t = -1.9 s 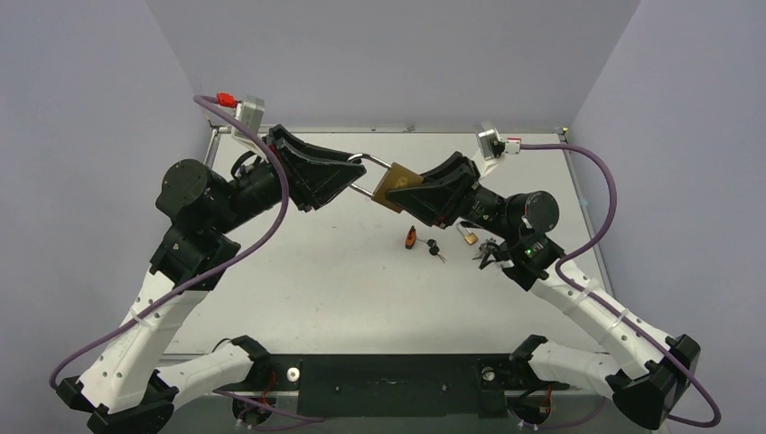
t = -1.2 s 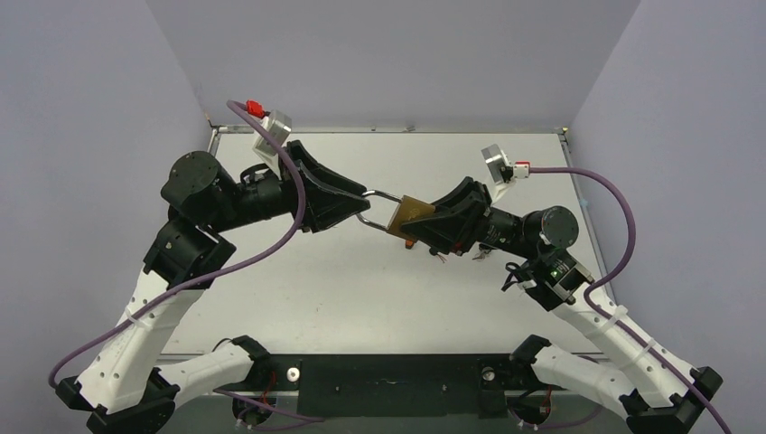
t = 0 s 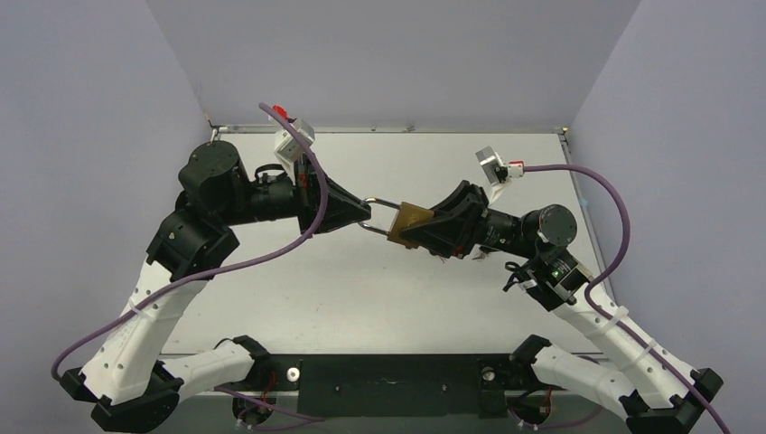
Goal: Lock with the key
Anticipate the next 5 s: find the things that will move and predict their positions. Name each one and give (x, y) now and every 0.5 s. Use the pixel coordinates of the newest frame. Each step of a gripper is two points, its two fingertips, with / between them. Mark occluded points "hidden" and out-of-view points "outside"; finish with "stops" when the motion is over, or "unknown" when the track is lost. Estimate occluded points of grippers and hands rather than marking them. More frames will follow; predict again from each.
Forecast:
large brass padlock: (399, 222) (398, 223) (395, 215) (395, 206) (393, 200) (391, 195) (388, 190) (386, 190) (387, 196) (390, 191) (393, 177)
robot's left gripper: (372, 210)/(372, 210) (376, 211)/(376, 212) (382, 197)/(382, 197) (382, 187)/(383, 188) (380, 182)/(381, 183) (385, 177)/(386, 177) (379, 172)/(379, 173) (375, 174)/(376, 175) (376, 180)/(378, 181) (378, 183)/(379, 183) (385, 162)/(386, 163)
robot's right gripper: (401, 231)/(401, 228) (394, 234)/(395, 231) (391, 224)/(392, 221) (389, 217)/(390, 215) (385, 211)/(386, 209) (388, 205)/(390, 203) (382, 198)/(383, 195) (377, 199)/(379, 196) (370, 205)/(372, 203) (373, 198)/(375, 196) (375, 180)/(377, 178)

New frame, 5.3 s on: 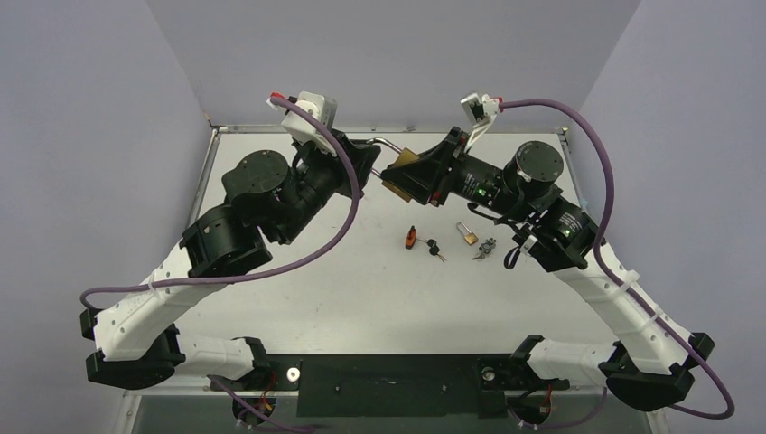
large brass padlock: (395, 169) (391, 161) (384, 167) (379, 186) (383, 201) (389, 208) (390, 212) (387, 210) (383, 198) (387, 203) (388, 205)
robot's left gripper: (390, 155)/(391, 155) (392, 150)/(393, 151) (382, 153)/(383, 154) (360, 176)/(361, 176) (377, 186)/(378, 186) (394, 189)/(395, 190) (396, 194)/(397, 195) (386, 190)/(387, 191) (379, 176)/(380, 176) (382, 181)/(383, 182) (383, 181)/(384, 181)
robot's right gripper: (378, 171)/(380, 170) (373, 164)/(376, 162) (367, 167)/(369, 165) (360, 192)/(362, 190) (367, 196)/(375, 190) (378, 198)/(386, 189) (387, 201)/(395, 189) (395, 201)/(406, 188) (403, 218)/(408, 204) (400, 224)/(401, 210) (398, 220)/(398, 218)

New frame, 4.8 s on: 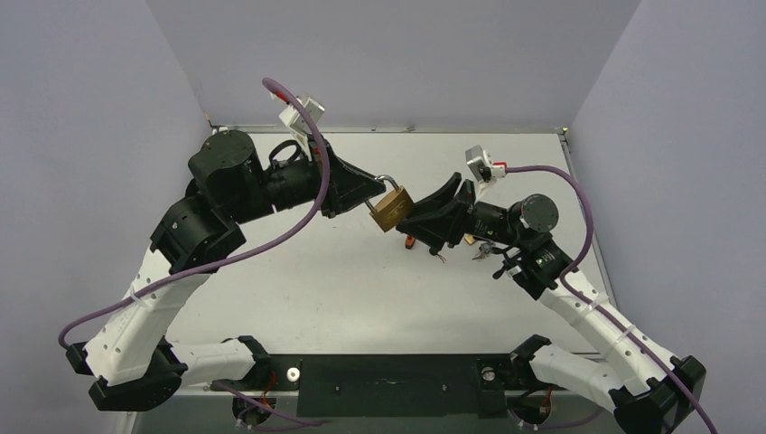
large brass padlock: (389, 205) (387, 205) (385, 204) (385, 205) (386, 205) (367, 187) (334, 189) (324, 227) (323, 243) stops
silver key on ring: (401, 228) (397, 229) (396, 228) (396, 229) (396, 229) (392, 228) (385, 206) (369, 217) (358, 222) (350, 228) (346, 241)
robot's left gripper: (384, 182)/(385, 183) (381, 178)/(382, 179) (378, 176)/(379, 176) (378, 177)/(378, 177) (380, 177)/(381, 177) (358, 156)/(358, 157) (330, 170)/(331, 170) (315, 226)/(316, 226) (316, 223)/(316, 223) (319, 226)/(320, 226) (319, 225)/(327, 223)
robot's right gripper: (398, 223)/(398, 216) (396, 223)/(396, 223) (396, 223)/(396, 223) (396, 225)/(396, 225) (398, 227)/(398, 227) (396, 233)/(396, 233) (384, 203)/(384, 203) (366, 216)/(366, 216) (358, 221)/(358, 221) (350, 229)/(350, 229) (346, 241)/(346, 241)

